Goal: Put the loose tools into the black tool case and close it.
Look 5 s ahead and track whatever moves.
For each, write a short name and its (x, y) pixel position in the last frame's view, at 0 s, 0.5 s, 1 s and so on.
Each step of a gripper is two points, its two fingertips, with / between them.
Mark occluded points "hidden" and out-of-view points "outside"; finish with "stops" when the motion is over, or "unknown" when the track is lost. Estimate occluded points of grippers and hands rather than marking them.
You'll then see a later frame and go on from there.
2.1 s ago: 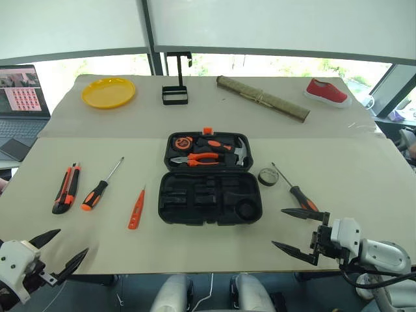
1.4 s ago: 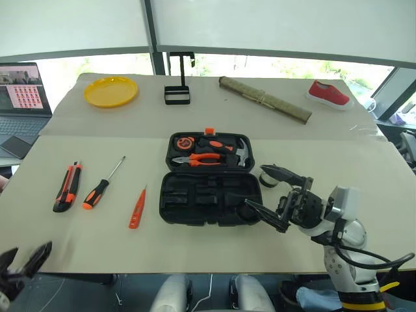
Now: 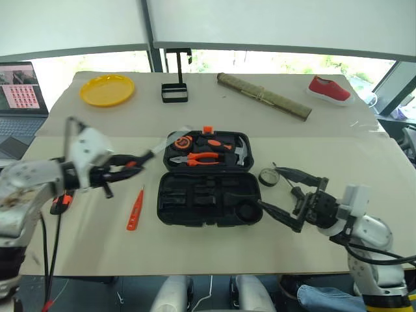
black and orange screwdriver: (153, 151) (187, 169) (197, 179) stops
black and orange screwdriver: (297, 192) (297, 192) (297, 192) (297, 192) (297, 192) (297, 192) (297, 192) (297, 192) (298, 191) (289, 187) (234, 177)
left gripper: (143, 158)/(144, 168) (176, 169)/(175, 179) (188, 175)/(187, 183) (199, 174)/(197, 178) (192, 172)/(198, 177) (196, 176)/(196, 181) (157, 174)/(164, 194) (126, 187)/(134, 217) (145, 188)/(151, 220) (145, 190)/(150, 223) (133, 195)/(142, 226)
right gripper: (274, 168)/(257, 201) (276, 174)/(261, 206) (276, 179)/(261, 210) (272, 185)/(258, 214) (273, 185)/(259, 214) (274, 183)/(259, 212) (309, 197)/(288, 219) (335, 217)/(311, 233) (314, 194)/(296, 206) (301, 192)/(293, 198) (247, 175)/(246, 186)

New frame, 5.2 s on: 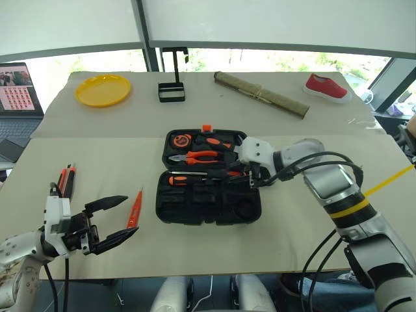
black and orange screwdriver: (212, 174) (219, 183) (220, 188) (218, 189) (216, 189) (217, 189) (219, 189) stops
orange voltage tester pen: (136, 210) (136, 210) (136, 210) (136, 210) (136, 210) (136, 210) (136, 210) (136, 210) (136, 210) (135, 210) (165, 184)
left gripper: (129, 197)/(139, 228) (125, 198)/(137, 228) (125, 196)/(138, 227) (130, 194)/(142, 224) (130, 194)/(143, 223) (112, 196)/(129, 221) (66, 211)/(94, 220) (88, 211)/(114, 216) (110, 212)/(134, 213) (128, 212)/(141, 212) (154, 186)/(158, 194)
right gripper: (226, 168)/(227, 181) (231, 176)/(232, 189) (234, 177)/(234, 193) (218, 180)/(218, 190) (212, 183)/(212, 189) (222, 177)/(220, 186) (250, 168)/(241, 191) (251, 170)/(243, 199) (252, 172)/(244, 206) (252, 173)/(244, 210) (262, 178)/(254, 214)

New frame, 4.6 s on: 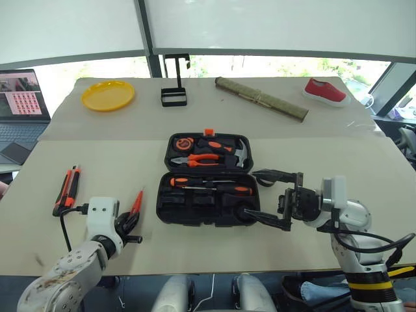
orange voltage tester pen: (135, 210) (173, 177) (185, 195) stops
left gripper: (130, 213)/(139, 213) (160, 179)/(162, 189) (174, 192)/(176, 201) (176, 191)/(178, 199) (178, 189)/(181, 198) (182, 187)/(183, 192) (184, 189)/(183, 194) (189, 191)/(188, 196) (178, 189)/(182, 195) (140, 189)/(155, 197) (102, 188)/(129, 199)
right gripper: (252, 173)/(244, 210) (265, 179)/(257, 215) (269, 185)/(259, 220) (268, 186)/(259, 221) (267, 186)/(258, 221) (265, 186)/(255, 220) (264, 185)/(254, 219) (263, 184)/(254, 218) (261, 184)/(252, 217) (258, 182)/(249, 215) (255, 180)/(245, 214)

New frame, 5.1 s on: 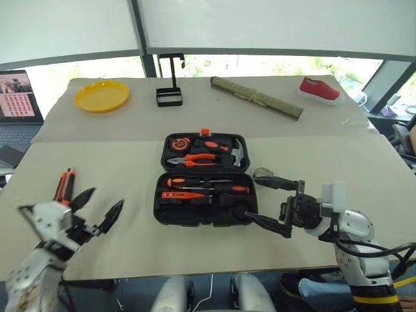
orange and black utility knife: (66, 190) (64, 191) (61, 193) (73, 184) (115, 171) (181, 206) (190, 212) (195, 212) stops
left gripper: (95, 188)/(124, 200) (53, 208)/(85, 205) (50, 202)/(77, 195) (64, 186)/(89, 184) (109, 169)/(122, 178) (177, 197)/(179, 217) (185, 203)/(187, 222) (193, 198)/(193, 222) (196, 196)/(196, 216) (198, 203)/(198, 207) (196, 201)/(196, 207)
right gripper: (254, 179)/(244, 213) (247, 179)/(238, 214) (243, 176)/(235, 212) (246, 177)/(238, 213) (257, 180)/(248, 215) (269, 190)/(260, 225) (270, 194)/(260, 230) (269, 193)/(259, 228) (269, 188)/(257, 222) (268, 188)/(257, 220) (274, 189)/(261, 220)

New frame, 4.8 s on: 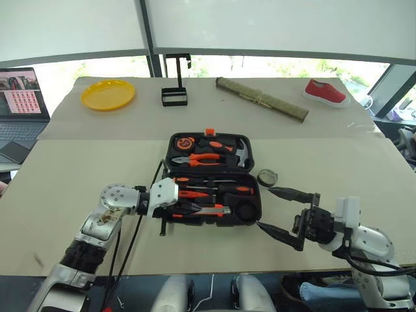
black tool case: (207, 181) (207, 181) (207, 181) (207, 181) (207, 181) (207, 181) (207, 181) (207, 181) (207, 181) (207, 182) (208, 190)
black and orange screwdriver: (198, 181) (198, 181) (198, 181) (198, 181) (198, 181) (198, 181) (198, 181) (198, 181) (198, 181) (198, 183) (198, 191)
black and orange screwdriver: (221, 189) (221, 189) (221, 189) (221, 189) (221, 189) (221, 189) (221, 189) (221, 189) (221, 189) (221, 191) (222, 198)
orange voltage tester pen: (185, 196) (185, 196) (185, 196) (185, 196) (185, 196) (185, 196) (185, 196) (185, 196) (185, 196) (185, 198) (186, 207)
orange and black utility knife: (197, 212) (196, 212) (196, 213) (196, 213) (196, 213) (196, 213) (196, 213) (196, 213) (196, 213) (196, 215) (197, 225)
roll of black tape: (267, 176) (267, 176) (267, 176) (267, 176) (268, 178) (262, 186) (252, 199) (246, 210) (246, 213) (246, 214) (249, 221)
left gripper: (202, 207)/(201, 210) (187, 192)/(190, 202) (160, 173)/(164, 198) (151, 179)/(154, 211) (153, 185)/(155, 222) (155, 191)/(156, 229) (152, 198)/(152, 235) (145, 197)/(147, 232) (139, 183)/(143, 203) (148, 173)/(150, 175) (151, 181)/(155, 185)
right gripper: (268, 189)/(256, 222) (282, 189)/(267, 218) (296, 191)/(280, 218) (280, 176)/(271, 202) (269, 176)/(265, 193) (261, 187)/(258, 198) (252, 202)/(249, 211) (247, 207)/(249, 223) (254, 189)/(259, 207) (259, 172)/(258, 175) (262, 180)/(260, 186)

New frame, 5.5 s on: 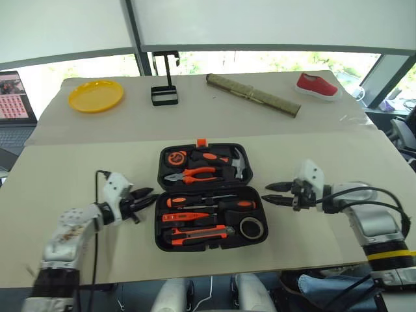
black tool case: (209, 198) (209, 198) (212, 197) (213, 196) (211, 187) (209, 194) (212, 212) (211, 220) (202, 203) (198, 190) (199, 189)
orange and black utility knife: (198, 235) (198, 235) (201, 234) (202, 233) (201, 226) (197, 235) hidden hidden hidden hidden hidden
roll of black tape: (252, 228) (252, 229) (254, 228) (255, 227) (254, 219) (251, 229) hidden hidden hidden hidden hidden
left gripper: (154, 189)/(160, 195) (144, 181)/(150, 188) (164, 175)/(164, 180) (168, 173)/(168, 177) (164, 168)/(164, 172) (154, 176)/(156, 180) (140, 178)/(146, 188) (150, 186)/(153, 194) (153, 193)/(153, 198) (162, 185)/(162, 189) (180, 171)/(180, 175)
right gripper: (265, 187)/(261, 197) (259, 167)/(254, 177) (249, 166)/(248, 171) (249, 166)/(248, 171) (248, 160)/(248, 164) (261, 172)/(259, 177) (276, 193)/(272, 204) (263, 230)/(260, 238) (238, 220)/(237, 223) (236, 209)/(235, 211) (244, 219)/(242, 222)

